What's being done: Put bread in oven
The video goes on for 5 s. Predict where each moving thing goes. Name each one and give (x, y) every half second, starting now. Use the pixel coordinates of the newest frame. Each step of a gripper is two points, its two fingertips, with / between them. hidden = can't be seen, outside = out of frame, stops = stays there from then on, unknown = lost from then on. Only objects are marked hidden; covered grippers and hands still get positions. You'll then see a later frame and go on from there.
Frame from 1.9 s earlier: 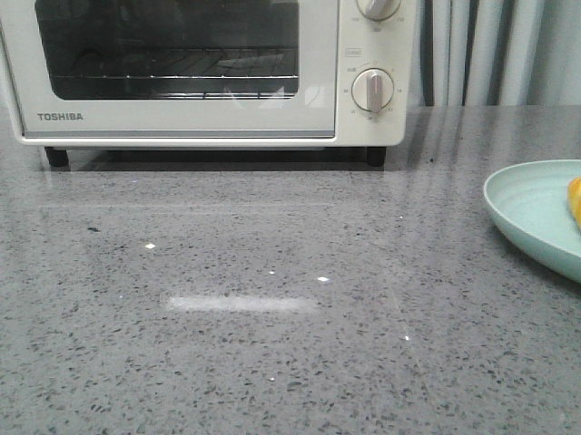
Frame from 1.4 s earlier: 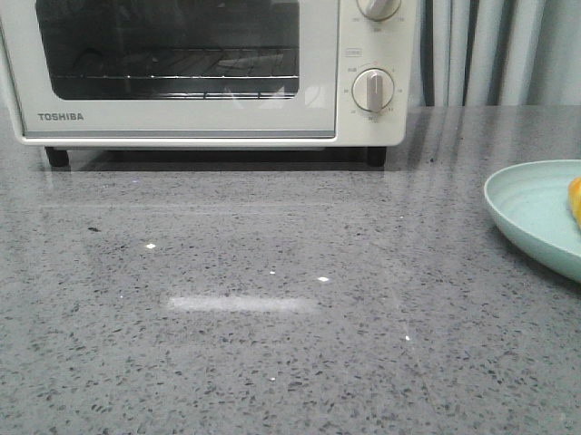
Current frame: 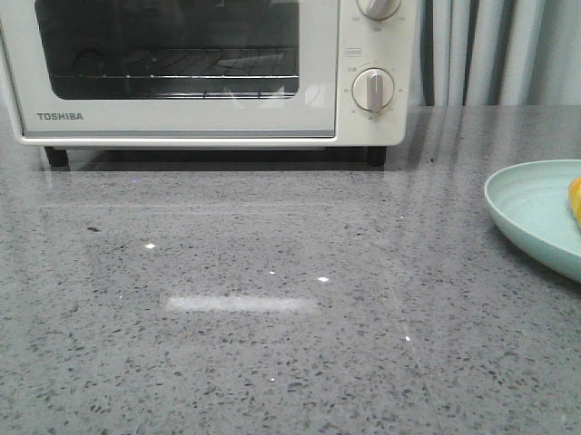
oven door with glass window: (172, 67) (172, 67) (172, 67) (172, 67) (172, 67) (172, 67) (172, 67) (172, 67) (172, 67) (172, 67) (169, 112)

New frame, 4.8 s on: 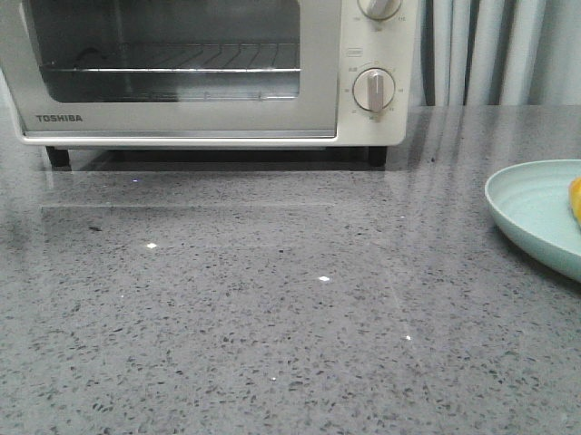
oven door with glass window: (169, 68) (169, 178) stops
golden croissant bread: (576, 199) (576, 199) (576, 199) (576, 199) (576, 199) (576, 198) (574, 167) (563, 47) (526, 6) (350, 13) (251, 35)
right gripper: outside outside outside outside (575, 177)/(579, 172) outside outside outside outside outside (211, 24)/(227, 20)

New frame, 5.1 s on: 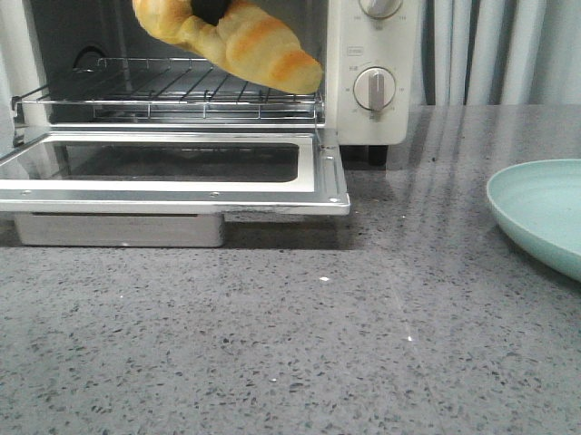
golden croissant bread: (231, 39) (208, 54) (202, 53) (197, 52) (175, 69) stops
right gripper: (211, 24)/(227, 20) (192, 44)/(209, 34) (177, 47)/(205, 28) (162, 49)/(202, 22) (150, 18)/(190, 4) (153, 0)/(183, 10) outside outside outside outside outside

